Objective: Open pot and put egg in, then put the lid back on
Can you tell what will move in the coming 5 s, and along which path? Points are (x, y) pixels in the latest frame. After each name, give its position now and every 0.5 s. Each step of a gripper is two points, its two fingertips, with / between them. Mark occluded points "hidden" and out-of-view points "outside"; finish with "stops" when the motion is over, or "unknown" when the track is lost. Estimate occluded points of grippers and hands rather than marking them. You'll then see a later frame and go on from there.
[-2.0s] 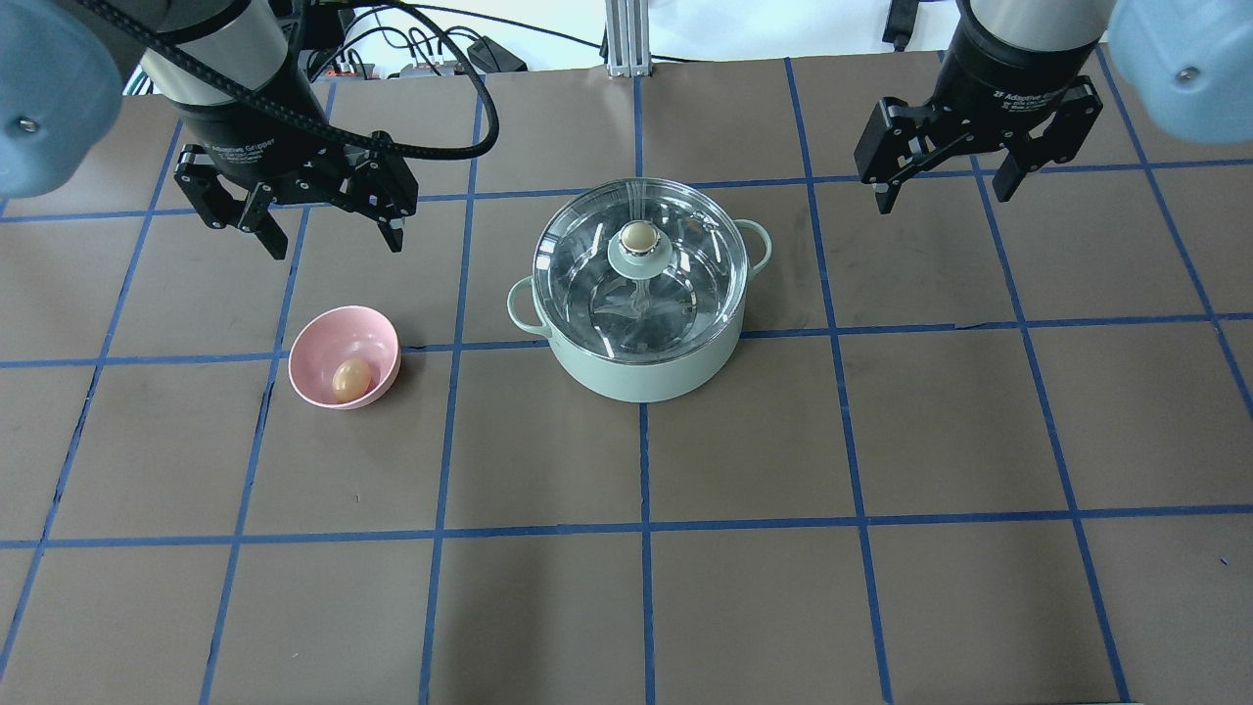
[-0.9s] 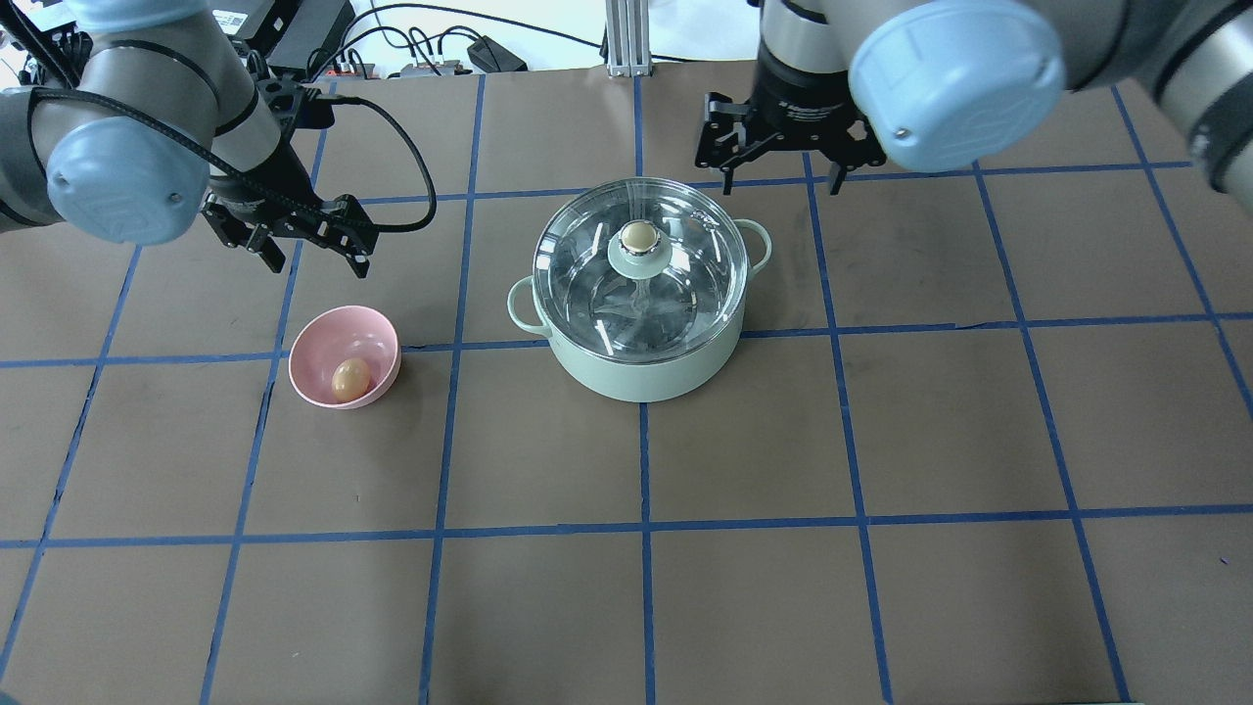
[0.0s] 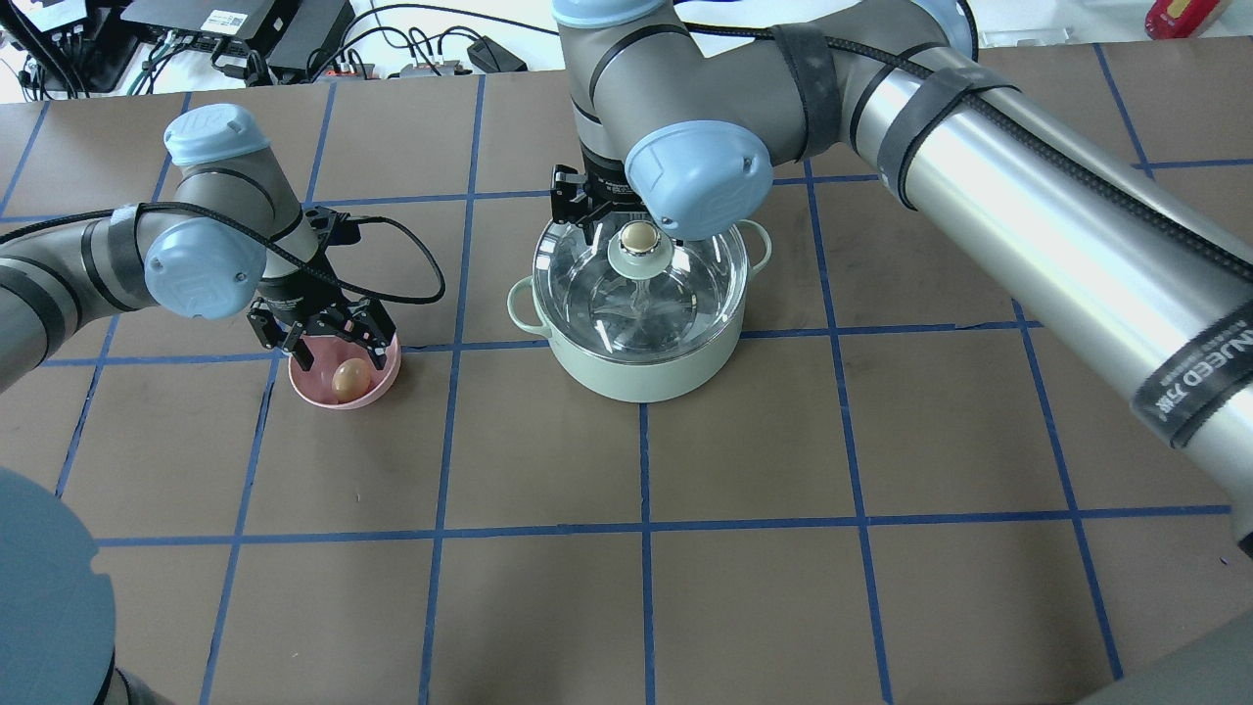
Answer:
brown egg: (352, 378) (352, 378) (350, 378) (344, 373) (321, 348) (343, 296) (412, 271) (557, 261) (628, 284) (640, 295) (648, 302)
glass pot lid: (638, 270) (638, 270) (638, 270) (638, 270) (638, 270) (671, 244) (771, 204) (878, 184) (907, 182) (910, 184) (917, 184)
robot's left gripper: (312, 367)/(380, 366) (323, 382)/(388, 380) (334, 385)/(381, 383) (339, 383)/(372, 382) (304, 353)/(340, 350) (331, 301)/(371, 296) (391, 275)/(433, 269) (541, 259)/(581, 249) (619, 289)/(656, 280) (625, 300)/(661, 292) (622, 300)/(661, 292)
robot's right gripper: (590, 237)/(672, 240) (591, 249)/(669, 250) (593, 243)/(668, 243) (598, 246)/(669, 247) (612, 252)/(655, 253) (635, 226)/(680, 227) (766, 169)/(818, 168) (873, 156)/(927, 152) (884, 159)/(938, 153) (886, 162)/(940, 156) (894, 163)/(947, 157)

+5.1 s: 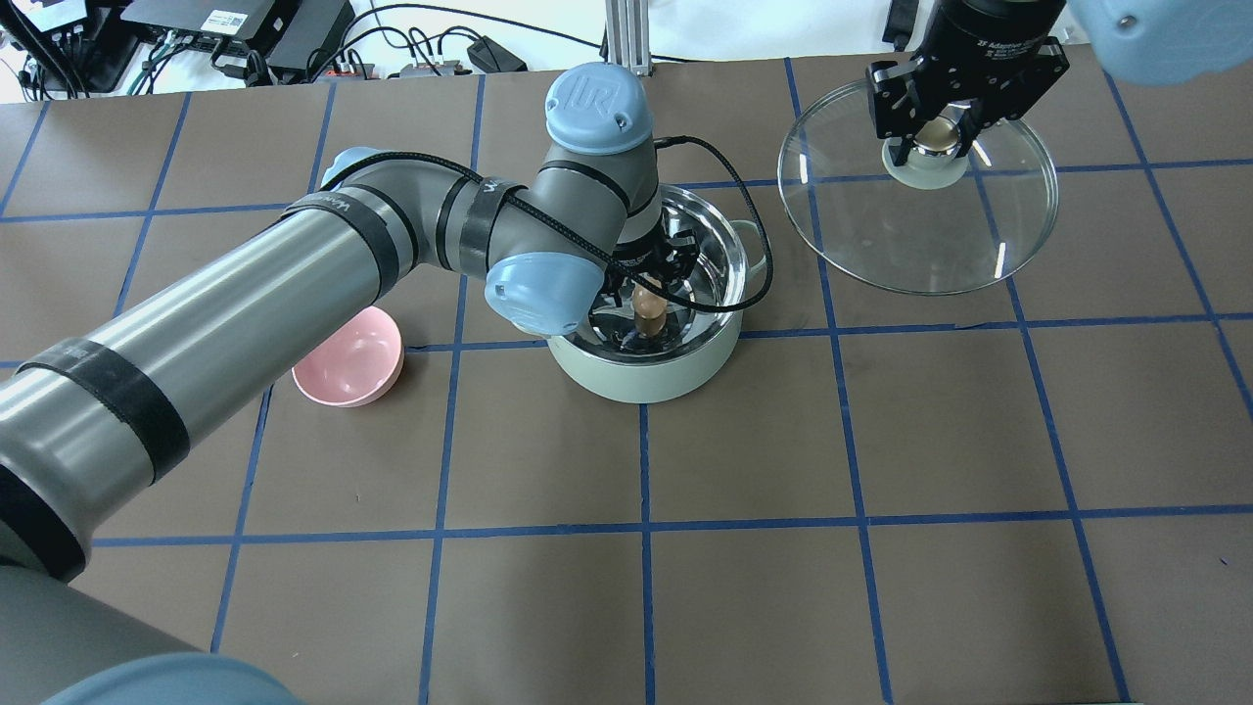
brown egg: (650, 304) (672, 301) (702, 289) stops
glass pot lid: (918, 184) (918, 184) (905, 186) (839, 201) (736, 227) (653, 249) (632, 262) (630, 267) (630, 272) stops
robot's left gripper: (621, 300)/(661, 291) (611, 288)/(670, 276) (569, 291)/(656, 276) (492, 278)/(592, 269) (343, 242)/(447, 240) (281, 242)/(383, 240) stops
robot's right gripper: (895, 163)/(948, 157) (895, 164)/(949, 158) (890, 164)/(944, 158) (814, 161)/(867, 159) (699, 189)/(748, 191) (628, 223)/(674, 226) (605, 240)/(649, 242) (606, 249)/(649, 251) (606, 254)/(649, 256) stops

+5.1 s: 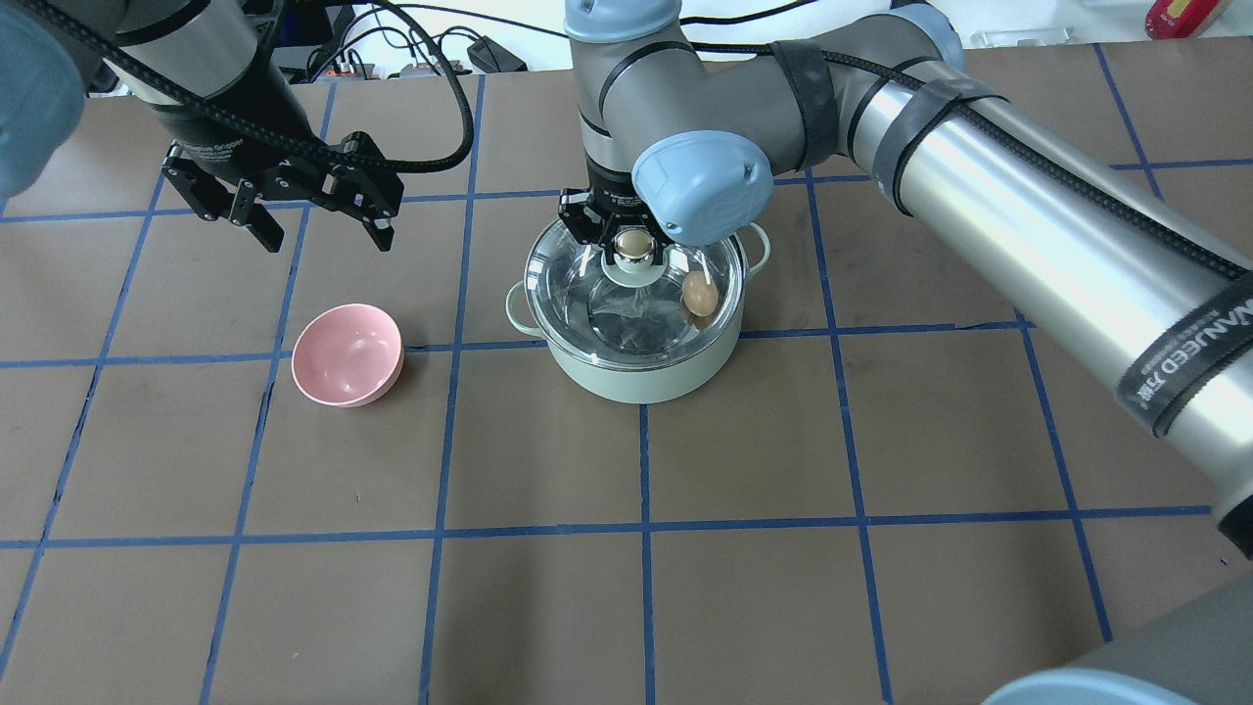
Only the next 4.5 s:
robot's right gripper: (608, 259)/(651, 260) (610, 249)/(653, 250) (617, 239)/(660, 240) (617, 243)/(660, 244) (616, 245)/(658, 247) (618, 248)/(661, 250) (618, 251)/(661, 253) (612, 242)/(678, 245) (661, 217)/(749, 221) (821, 168)/(925, 169)

